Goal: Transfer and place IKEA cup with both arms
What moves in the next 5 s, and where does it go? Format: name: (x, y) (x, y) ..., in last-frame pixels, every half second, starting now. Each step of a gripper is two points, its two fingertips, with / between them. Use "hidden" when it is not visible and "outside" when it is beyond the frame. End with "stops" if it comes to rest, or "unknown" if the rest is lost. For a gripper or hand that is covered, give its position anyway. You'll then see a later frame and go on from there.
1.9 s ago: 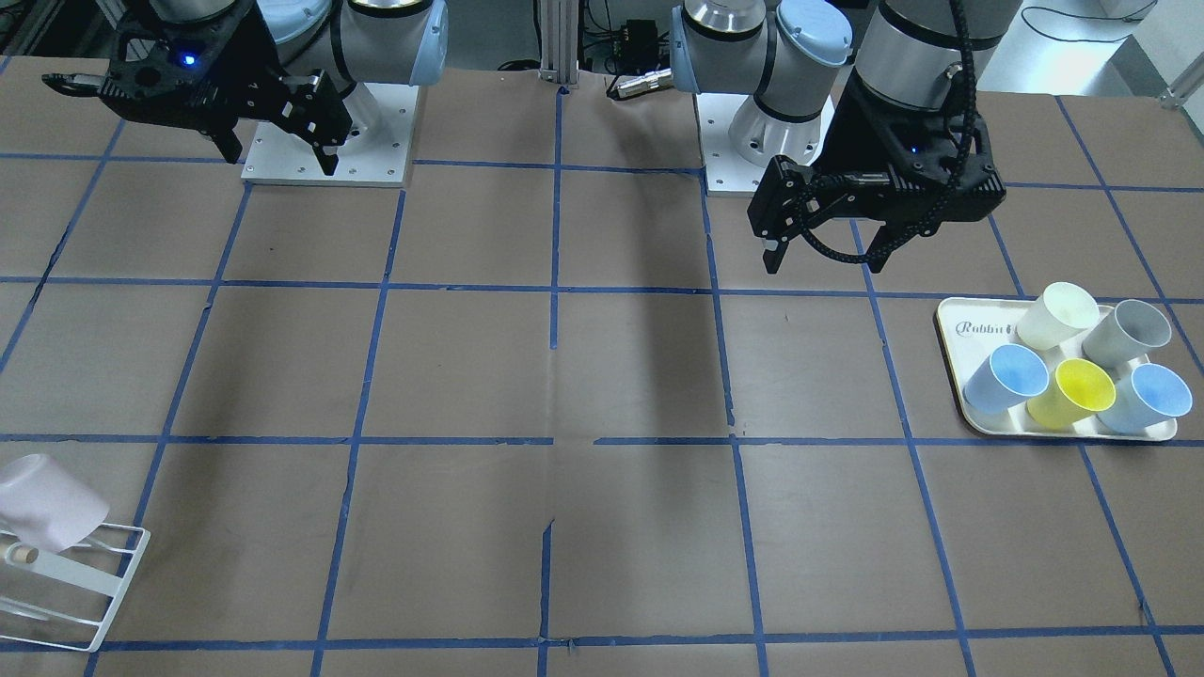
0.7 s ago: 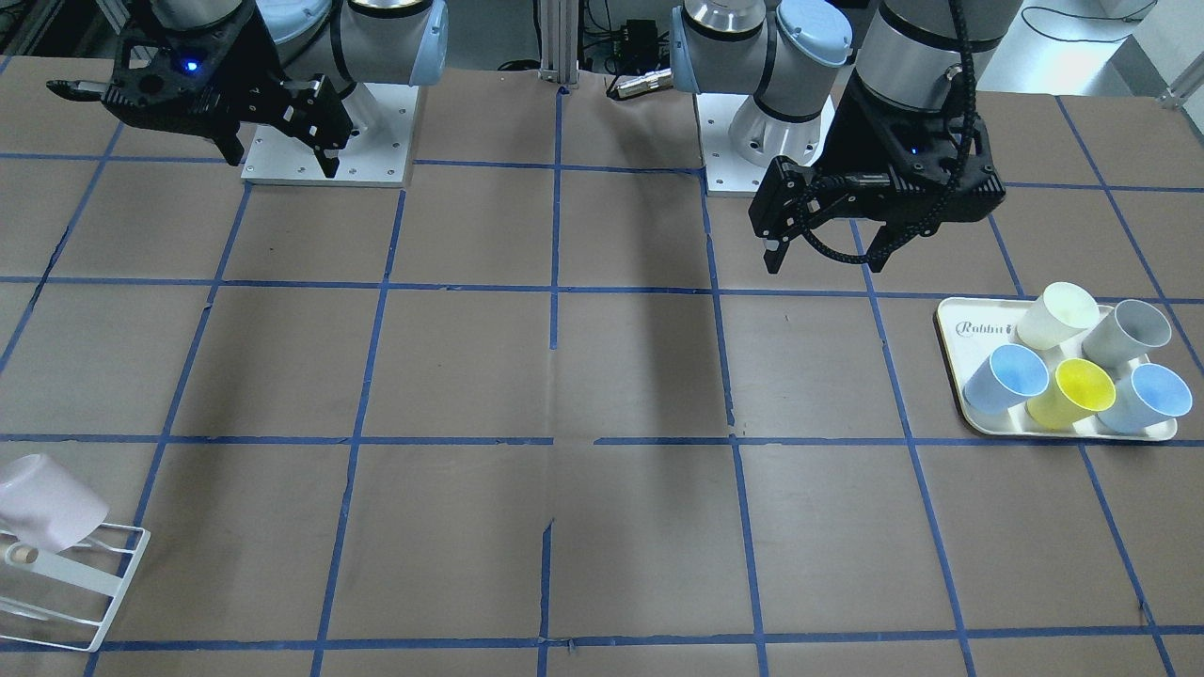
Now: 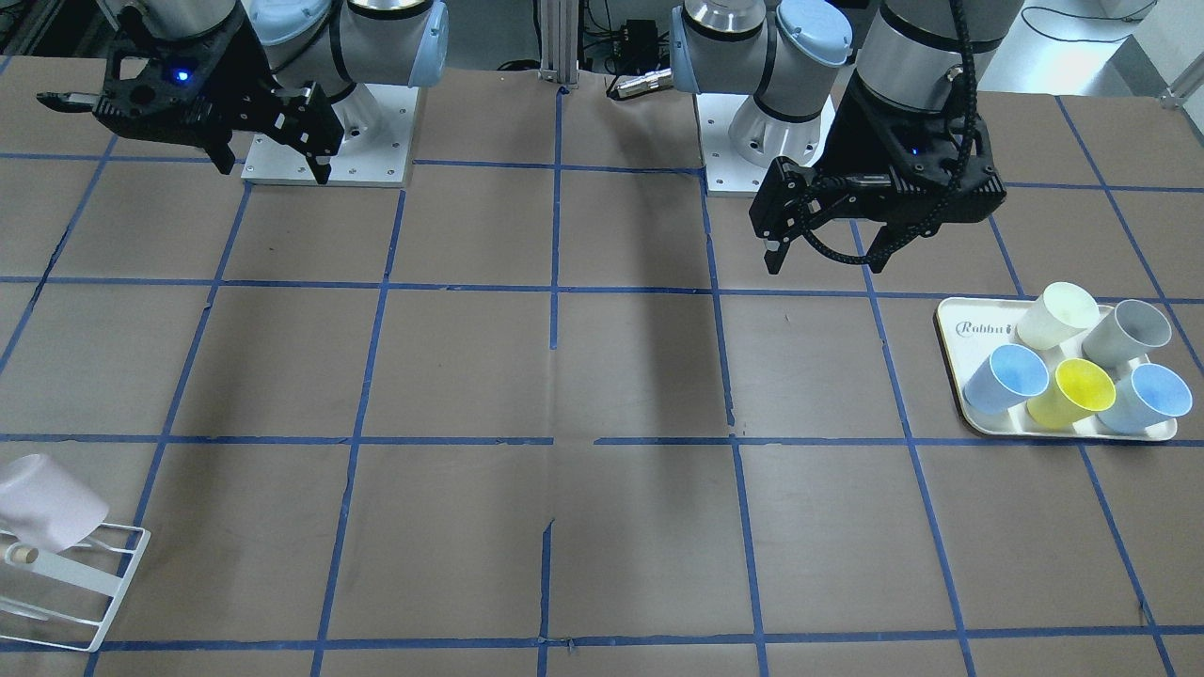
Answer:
robot's right gripper: (321, 179)/(233, 170) (251, 198)/(158, 198) (161, 250)/(60, 262) (98, 313)/outside (69, 378)/outside (69, 423)/outside (73, 444)/outside (82, 450)/outside (82, 456)/outside (74, 461)/outside (66, 463)/(1, 492)

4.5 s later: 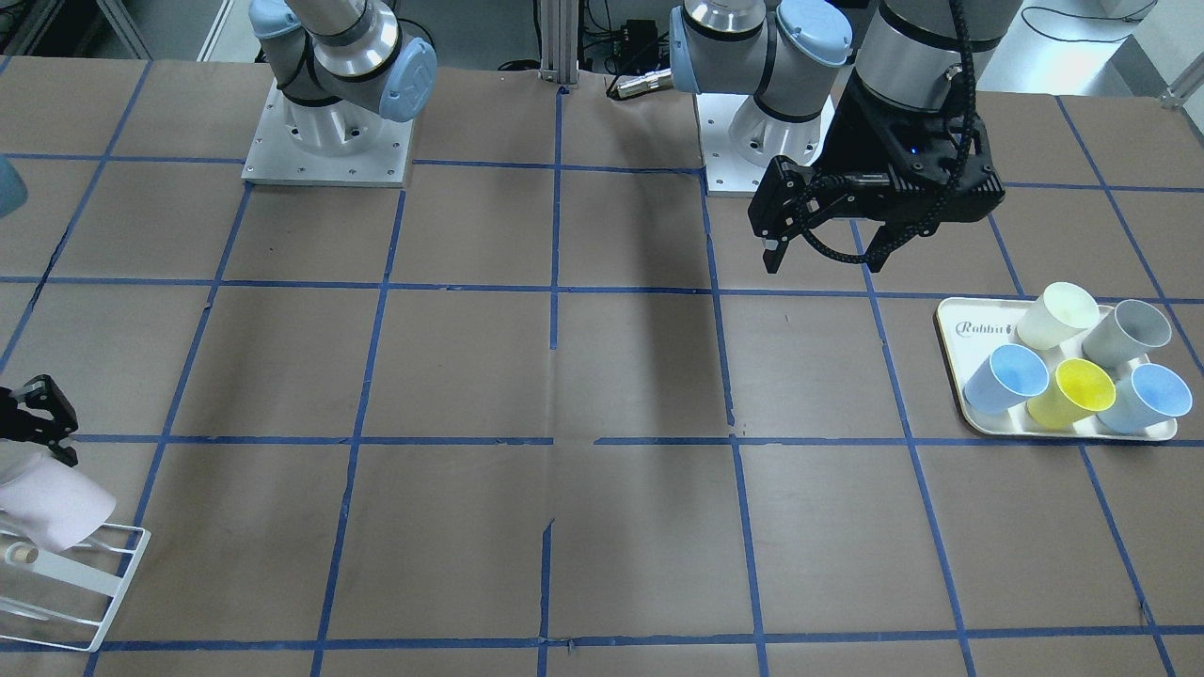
pale pink cup: (55, 502) (45, 491) (36, 480) (27, 465) (23, 432) (81, 399) (185, 365) (282, 329) (379, 294) (434, 294) (462, 308)
robot's left gripper: (866, 268)/(773, 269) (866, 268)/(774, 269) (862, 268)/(770, 268) (854, 269)/(763, 266) (818, 282)/(744, 266) (744, 291)/(705, 254) (682, 292)/(676, 231) (659, 304)/(663, 239) (610, 298)/(609, 236) (539, 284)/(526, 220) (518, 296)/(502, 229)
robot's right gripper: (75, 461)/(1, 495) (66, 463)/(2, 493) (55, 456)/outside (40, 422)/outside (31, 392)/outside (65, 356)/outside (226, 314)/(184, 361) (316, 243)/(299, 301) (366, 233)/(361, 292) (419, 247)/(418, 304) (448, 262)/(447, 316)

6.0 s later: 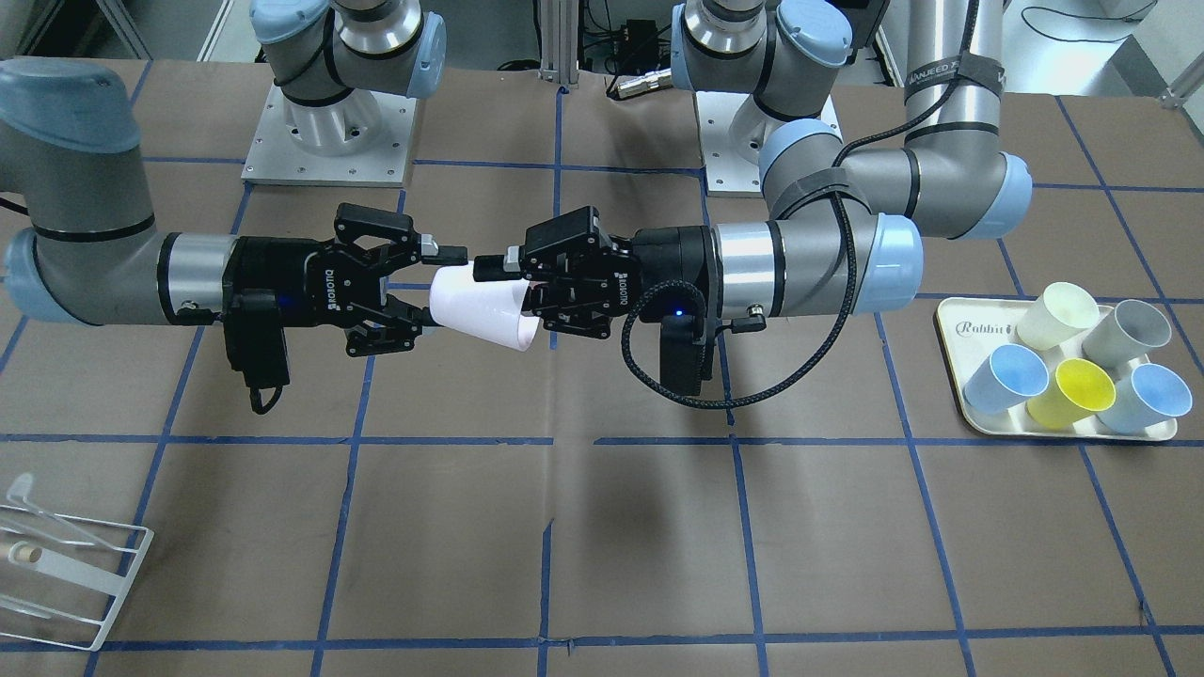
pale pink cup: (485, 307) (490, 311) (494, 316) (498, 321) (576, 306) (659, 289) (748, 273) (872, 263) (950, 264) (981, 277) (1012, 289)
robot's left gripper: (488, 303)/(474, 266) (481, 289)/(480, 286) (484, 290)/(483, 286) (497, 304)/(496, 301) (537, 324)/(535, 321) (603, 298)/(600, 296) (726, 263)/(723, 262) (848, 253)/(844, 253) (945, 273)/(941, 273) (987, 293)/(984, 293) (986, 294)/(983, 294)
robot's right gripper: (469, 256)/(467, 310) (469, 258)/(467, 312) (455, 252)/(455, 327) (417, 248)/(417, 316) (349, 234)/(344, 292) (284, 237)/(236, 260) (243, 221)/(167, 215) (277, 205)/(187, 184) (322, 217)/(236, 200) (348, 197)/(257, 188) (346, 203)/(255, 194)

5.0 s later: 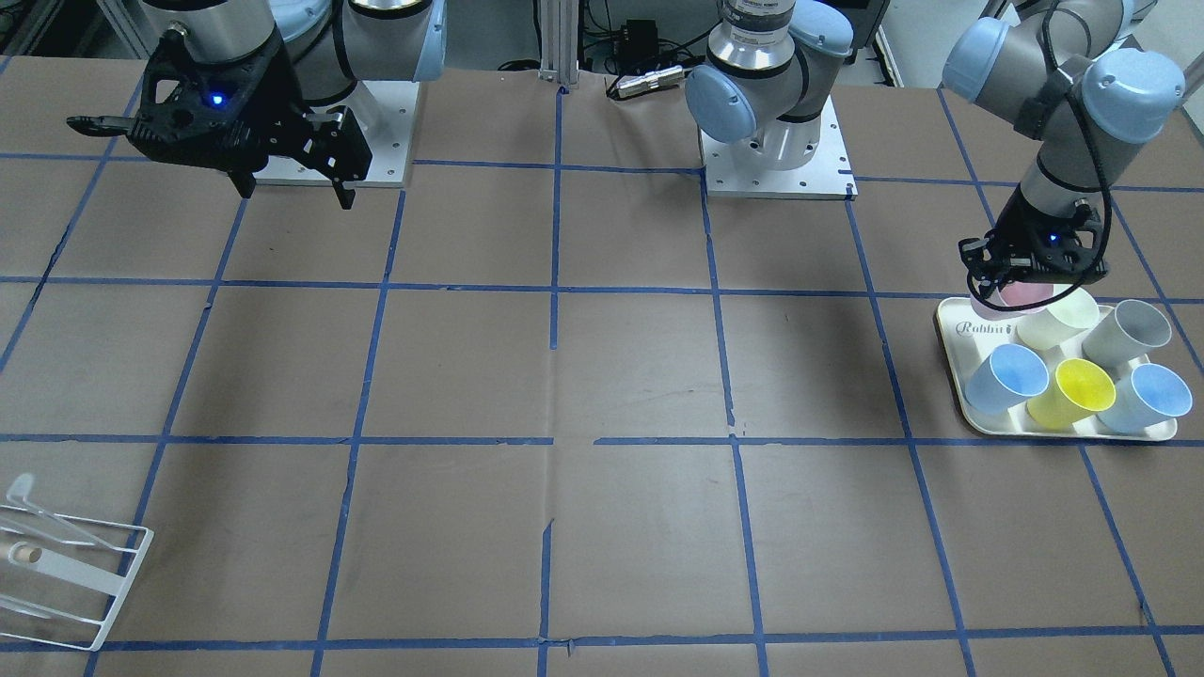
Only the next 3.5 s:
pale pink cup: (1012, 290) (1012, 300) (999, 314) stops
robot's left gripper: (986, 294)/(983, 294) (987, 302)/(984, 302) (992, 312)/(988, 312) (1024, 313)/(972, 310) (1024, 317)/(953, 307) (1003, 281)/(926, 269) (914, 246)/(831, 239) (852, 238)/(765, 234)

